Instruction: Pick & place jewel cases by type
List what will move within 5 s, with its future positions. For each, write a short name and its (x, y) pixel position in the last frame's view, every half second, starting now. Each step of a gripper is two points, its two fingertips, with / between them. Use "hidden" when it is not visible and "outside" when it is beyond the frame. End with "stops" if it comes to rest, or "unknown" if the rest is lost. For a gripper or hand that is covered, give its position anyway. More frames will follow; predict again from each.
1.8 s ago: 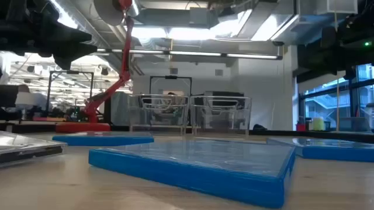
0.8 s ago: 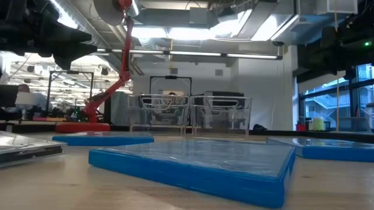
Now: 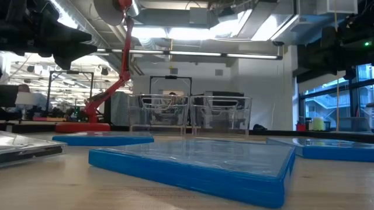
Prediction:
robot's left gripper: (97, 49)/(91, 39) (97, 49)/(91, 39) (97, 49)/(91, 39) (97, 49)/(91, 39) (98, 48)/(92, 43) (98, 47)/(92, 44) (96, 20)/(89, 4) (103, 12)/outside (125, 35)/(128, 24) (108, 84)/(111, 80) (98, 94)/(104, 90)
robot's right gripper: (299, 60)/(302, 64) (299, 60)/(302, 64) (299, 60)/(302, 64) (298, 55)/(301, 60) (298, 56)/(301, 61) (297, 54)/(300, 61) (294, 50)/(295, 58) (295, 35)/(295, 43) (276, 12)/(277, 20) (232, 34)/(236, 44) (174, 54)/(180, 63)

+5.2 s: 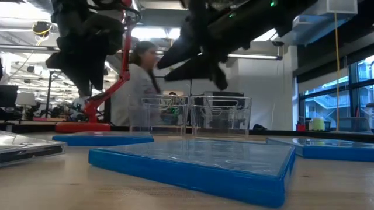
blue plastic disc case: (103, 138) (103, 138) (103, 138) (104, 138) (108, 138) (114, 132) (118, 128) (117, 128) (117, 128) (108, 125) (61, 126)
blue plastic disc case: (203, 166) (203, 166) (203, 166) (203, 166) (203, 166) (203, 166) (203, 166) (203, 166) (203, 166) (205, 166) (214, 169)
robot's left gripper: (88, 96)/(98, 91) (56, 106)/(78, 100) (62, 141)/(89, 129) (64, 144)/(91, 131) (82, 140)/(106, 125) (78, 128)/(101, 108) (85, 116)/(106, 94) (88, 115)/(109, 93) (89, 115)/(109, 93) (94, 108)/(113, 83) (137, 48)/(147, 14)
robot's right gripper: (156, 70)/(163, 80) (151, 104)/(160, 113) (156, 112)/(166, 121) (150, 133)/(160, 142) (146, 134)/(156, 144) (149, 138)/(159, 147) (149, 138)/(159, 147) (148, 138)/(158, 147) (148, 137)/(157, 147) (153, 141)/(162, 151) (139, 129)/(148, 141)

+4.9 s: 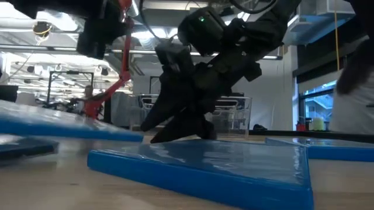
blue plastic disc case: (61, 124) (61, 135) (61, 135) (61, 135) (61, 135) (57, 134) (61, 139) (61, 140) (72, 127) (76, 111) (104, 79)
robot's left gripper: (144, 33)/outside (125, 21)/outside outside (46, 45)/(57, 5) (5, 84)/(21, 64) outside/(14, 104) (23, 110)/(42, 93) (26, 127)/(47, 114) (58, 118)/(74, 96) (76, 101)/(77, 100) (116, 52)/(117, 50)
robot's right gripper: (141, 130)/(150, 143) (145, 134)/(150, 141) (131, 92)/(131, 90) (122, 77)/(121, 73) (73, 119)/(79, 104) (55, 137)/(59, 117) (67, 136)/(69, 118) (66, 137)/(69, 119) (72, 141)/(74, 123) (94, 140)/(93, 123) (146, 79)/(145, 72)

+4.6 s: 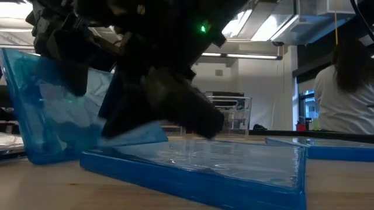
blue plastic disc case: (76, 108) (111, 72) (146, 36) (157, 49) (162, 73) (167, 98) (168, 99) (168, 100) (169, 109) (157, 132) (157, 132)
robot's left gripper: (80, 97)/(80, 96) (128, 39)/(128, 37) (155, 18)/(155, 17) (149, 59)/(150, 58) (160, 76)/(161, 75) (166, 91)/(167, 91) (166, 96)/(168, 95) (167, 95)/(170, 93) (164, 91)/(169, 88) (159, 73)/(163, 69) (166, 26)/(168, 18)
robot's right gripper: (103, 133)/(102, 116) (161, 68)/(160, 63) (192, 35)/(191, 35) (230, 32)/(228, 36) (238, 51)/(236, 53) (231, 43)/(230, 46) (229, 40)/(229, 45) (226, 36)/(226, 41) stops

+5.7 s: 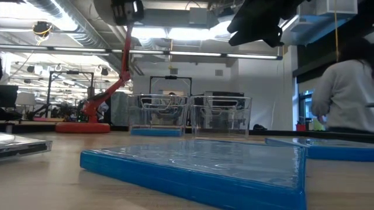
blue plastic disc case: (328, 148) (328, 148) (328, 148) (328, 148) (328, 148) (328, 148) (328, 148) (328, 148) (327, 148) (322, 147) (299, 145)
robot's left gripper: outside outside (264, 52)/(269, 40) (262, 87)/(268, 78) (257, 94)/(269, 76) (254, 100)/(272, 71) (249, 105)/(266, 78) (247, 107)/(264, 80) (262, 137)/(277, 108) (260, 137)/(276, 109) (241, 146)/(261, 122)
robot's right gripper: (227, 31)/(229, 43) (288, 82)/(293, 88) (363, 96)/(366, 94) (359, 94)/(356, 92) (354, 94)/(352, 93) (362, 95)/(354, 93) outside outside outside/(373, 156) outside/(356, 153) (359, 153)/(339, 149)

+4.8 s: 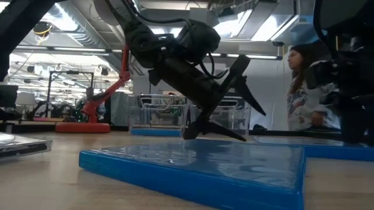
blue plastic disc case: (207, 170) (204, 172) (203, 172) (201, 173) (197, 173) stops
blue plastic disc case: (319, 147) (282, 144) (295, 145) (307, 146) (311, 146) (316, 147) stops
robot's left gripper: (246, 141)/(264, 117) (238, 148)/(259, 126) (247, 140)/(267, 116) (249, 139)/(264, 120) (254, 132)/(262, 122) (259, 126)/(259, 126) (264, 116)/(265, 116) (253, 131)/(254, 130) (251, 133)/(254, 130) (247, 138)/(258, 124) (245, 139)/(257, 124)
robot's right gripper: (373, 157)/(350, 152) (335, 145)/(320, 143) (316, 137)/(305, 136) (313, 146)/(303, 143) (308, 145)/(299, 143) (308, 146)/(299, 143) (307, 140)/(298, 138) (352, 128)/(337, 126) (363, 151)/(345, 147) (358, 151)/(342, 147) (356, 151)/(340, 147)

